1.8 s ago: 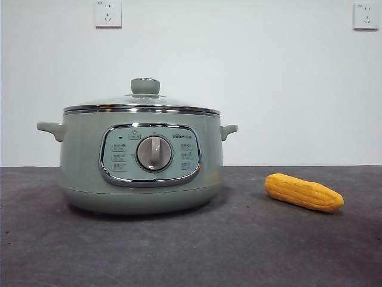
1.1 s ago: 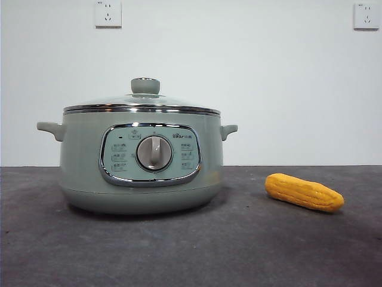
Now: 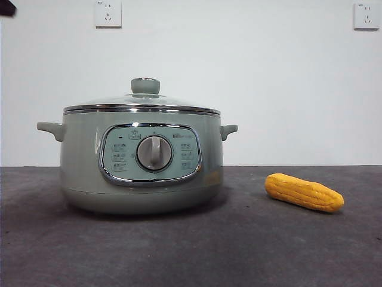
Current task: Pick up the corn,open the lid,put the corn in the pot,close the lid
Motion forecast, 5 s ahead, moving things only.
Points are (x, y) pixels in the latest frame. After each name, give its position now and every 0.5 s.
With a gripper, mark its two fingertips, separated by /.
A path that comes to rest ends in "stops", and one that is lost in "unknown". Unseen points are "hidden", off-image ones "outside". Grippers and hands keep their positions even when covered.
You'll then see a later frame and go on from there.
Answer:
yellow corn cob: (304, 193) (304, 193) (304, 193) (304, 193) (315, 153) (347, 68) (369, 12) (371, 6) (362, 7) (253, 41) hidden
glass pot lid with green knob: (142, 100) (142, 100) (142, 100) (142, 100) (142, 100) (142, 100) (142, 100) (142, 100) (135, 88) (84, 34) (48, 5)
left gripper: (13, 16)/(16, 10) (54, 30)/(58, 24) (49, 43)/(53, 37) (45, 51)/(50, 45) (67, 48)/(72, 44) (99, 64)/(125, 55) (123, 84)/(164, 76) (132, 93)/(166, 91) (127, 75)/(152, 77) outside outside
right gripper: outside (316, 68)/(355, 93) (282, 160)/(327, 165) (283, 193)/(320, 190) (302, 157)/(326, 152) (345, 71)/(360, 66) (371, 19)/(381, 15) outside (349, 6)/(370, 2) (244, 41)/(268, 39) (166, 112)/(191, 110)

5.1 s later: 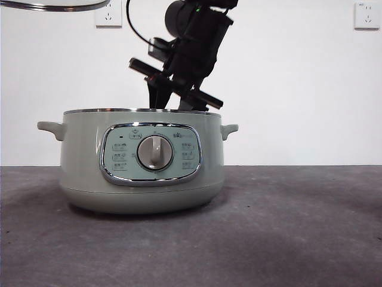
glass pot lid with green knob: (42, 1) (39, 0) (39, 1) (39, 7) (60, 38) (105, 76) (135, 97) (143, 100) stops
left gripper: outside outside outside outside outside (121, 82)/(147, 83) (129, 87)/(154, 88) (137, 92)/(161, 93) (109, 39)/(147, 25) outside outside
right gripper: (154, 134)/(178, 133) (134, 146)/(161, 147) (130, 136)/(169, 140) (157, 88)/(189, 94) (192, 40)/(206, 42) outside outside outside outside outside outside

